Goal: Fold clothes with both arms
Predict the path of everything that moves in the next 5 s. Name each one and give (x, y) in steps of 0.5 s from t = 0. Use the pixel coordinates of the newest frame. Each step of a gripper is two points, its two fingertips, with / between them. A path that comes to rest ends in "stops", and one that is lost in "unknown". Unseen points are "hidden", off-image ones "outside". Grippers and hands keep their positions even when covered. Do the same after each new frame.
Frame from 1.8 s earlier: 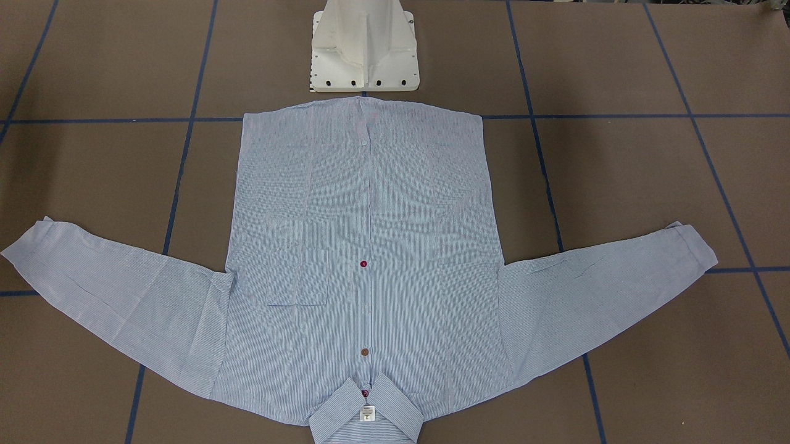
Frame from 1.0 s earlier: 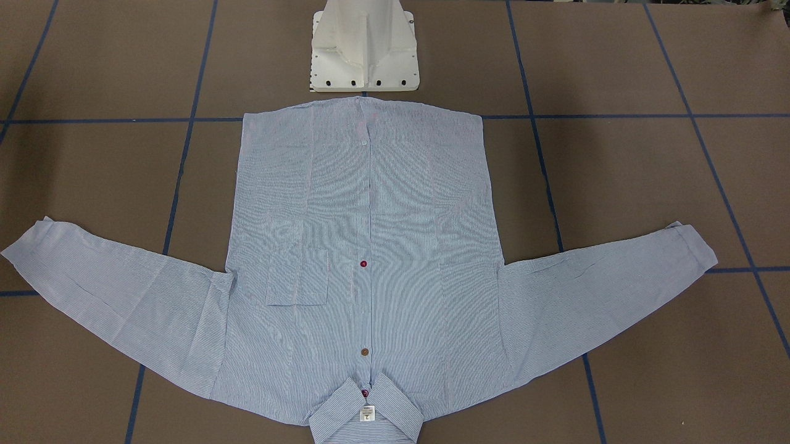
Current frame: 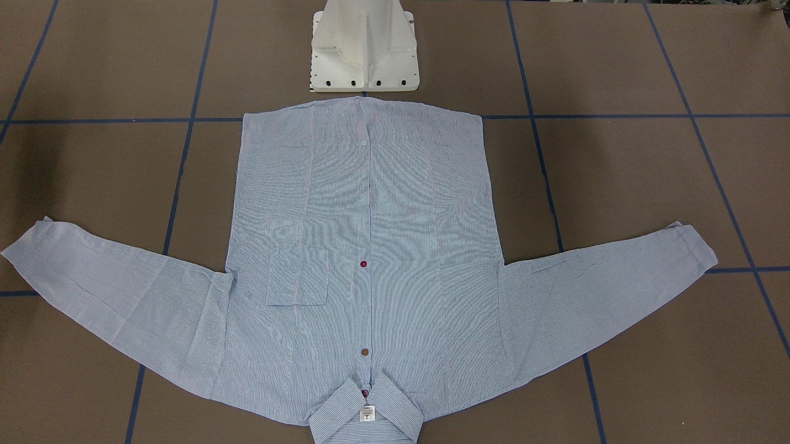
light blue striped shirt: (363, 271) (363, 271) (363, 271) (363, 271) (363, 271) (363, 271) (363, 271) (363, 271) (371, 272) (380, 272) (390, 272)
robot's right gripper: outside (7, 248)/outside (30, 251)/outside (29, 250)/outside (30, 248)/outside (26, 250)/(1, 261) (20, 254)/(13, 257) (22, 252)/(19, 253) (24, 250)/(23, 251) (87, 253)/(87, 253) (248, 257)/(247, 257)

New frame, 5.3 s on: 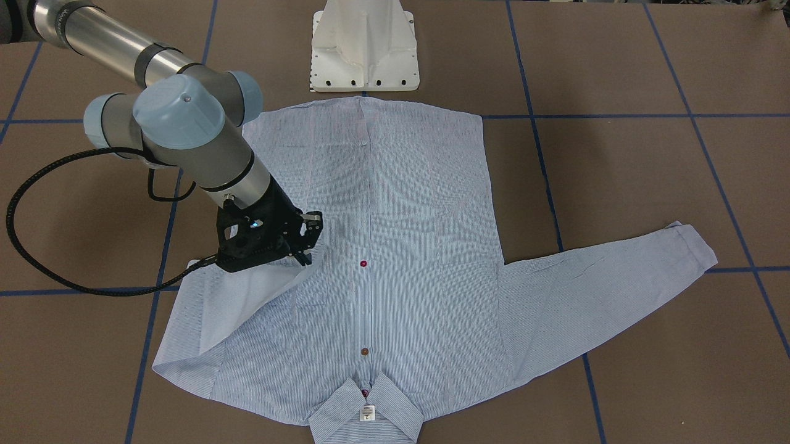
robot's left gripper: outside outside outside outside outside outside outside outside outside outside/(789, 213) (763, 224)/(736, 235)
robot's right gripper: (305, 261)/(304, 262) (361, 277)/(360, 278) (399, 285)/(398, 285) (426, 284)/(425, 285) (446, 273)/(445, 273) (450, 269)/(449, 270) (447, 279)/(434, 284) (459, 277)/(415, 290) (398, 282)/(348, 293) (310, 286)/(256, 293) (213, 263)/(151, 274)

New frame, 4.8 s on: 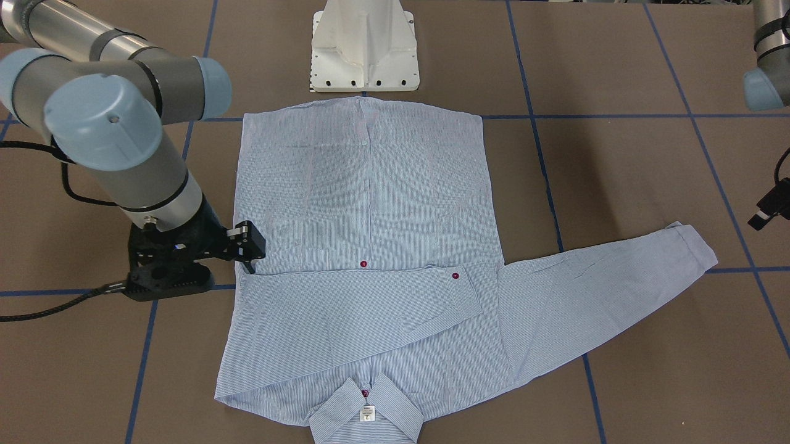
light blue striped shirt: (410, 268) (410, 268) (410, 268) (410, 268) (410, 268) (409, 268) (408, 268) (402, 267) (390, 267) (378, 267) (372, 266)
robot's left gripper: (783, 219)/(753, 228) (746, 231)/(720, 242) (723, 238)/(702, 248) (712, 244)/(695, 253) (704, 248)/(696, 252) (698, 249)/(698, 249) (687, 246)/(686, 246) (650, 256)/(649, 257) (536, 263)/(536, 263) (424, 253)/(424, 254) (384, 242)/(384, 242)
robot's right gripper: (253, 269)/(193, 278) (171, 258)/(109, 271) (158, 255)/(95, 268) (157, 256)/(95, 268) (158, 256)/(95, 268) (158, 257)/(95, 269) (155, 256)/(93, 268) (144, 257)/(82, 267) (99, 257)/(36, 270) (80, 256)/(17, 269) (79, 256)/(16, 268)

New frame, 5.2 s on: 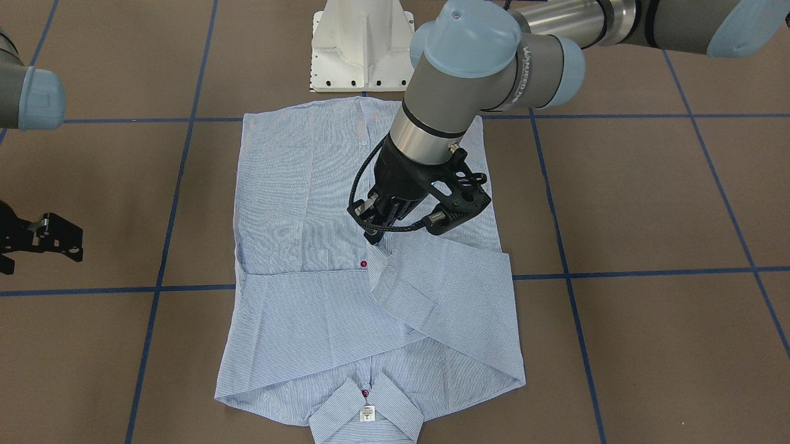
robot's left gripper: (372, 240)/(372, 240) (355, 236)/(355, 236) (333, 262)/(333, 262) (323, 275)/(322, 276) (306, 270)/(306, 270) (297, 268)/(297, 268) (283, 252)/(282, 252) (285, 242)/(264, 247) (335, 226)/(291, 232) (418, 197)/(375, 199) (447, 174)/(404, 174)
robot's right gripper: (79, 256)/(16, 268) (78, 256)/(15, 268) (77, 256)/(14, 268) (76, 256)/(13, 267) (76, 256)/(13, 267) (75, 256)/(13, 267) (75, 256)/(12, 266) (77, 254)/(15, 265) (105, 234)/(51, 243) (166, 171)/(121, 178) (230, 120)/(189, 124)

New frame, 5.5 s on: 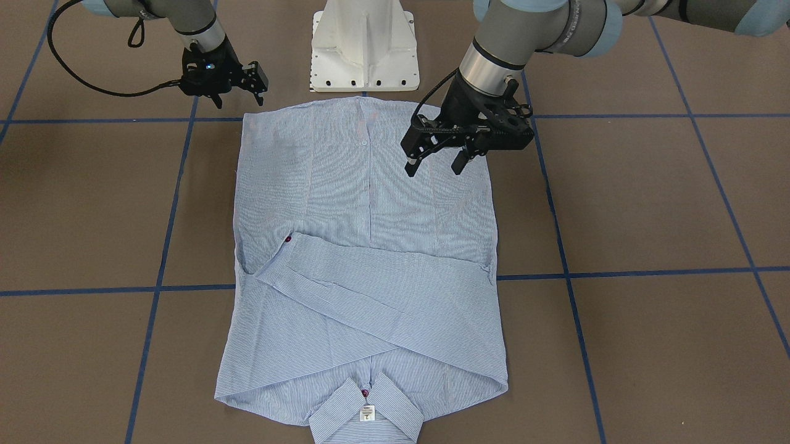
robot's left gripper: (452, 173)/(410, 174) (452, 173)/(409, 174) (452, 173)/(410, 174) (452, 174)/(410, 175) (452, 174)/(410, 175) (453, 174)/(411, 175) (478, 176)/(439, 180) (507, 134)/(473, 141) (496, 122)/(467, 131) (486, 126)/(469, 131) (484, 126)/(470, 131)
robot's right gripper: (261, 105)/(223, 107) (266, 112)/(233, 114) (263, 113)/(239, 115) (256, 114)/(247, 115) (253, 115)/(248, 115) (251, 116)/(251, 116) (255, 110)/(255, 110) stops

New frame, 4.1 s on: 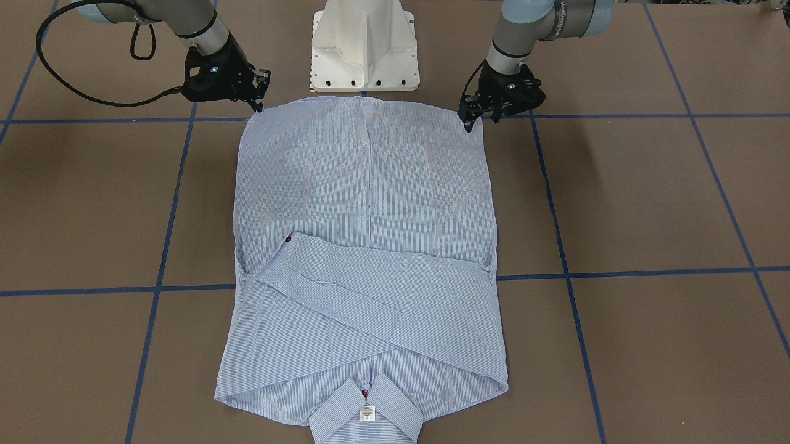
light blue striped shirt: (367, 265) (367, 265) (367, 264) (367, 264) (367, 264) (367, 262) (367, 258) (368, 251) (375, 223) (381, 204) (384, 219)
robot's left gripper: (493, 122)/(466, 131) (486, 126)/(469, 131) (484, 126)/(470, 131) (484, 126)/(470, 131) (483, 126)/(470, 130) (479, 124)/(469, 128) (470, 122)/(470, 122) (473, 91)/(473, 91) (472, 56)/(472, 56) (466, 42)/(466, 42) (491, 92)/(491, 92)
robot's right gripper: (260, 110)/(260, 110) (260, 112)/(260, 112) (259, 113)/(259, 113) (258, 114)/(258, 114) (257, 114)/(257, 114) (256, 115)/(256, 115) (253, 115)/(253, 115) (244, 101)/(244, 101) (244, 63)/(244, 63) (236, 62)/(236, 62) (233, 114)/(233, 114)

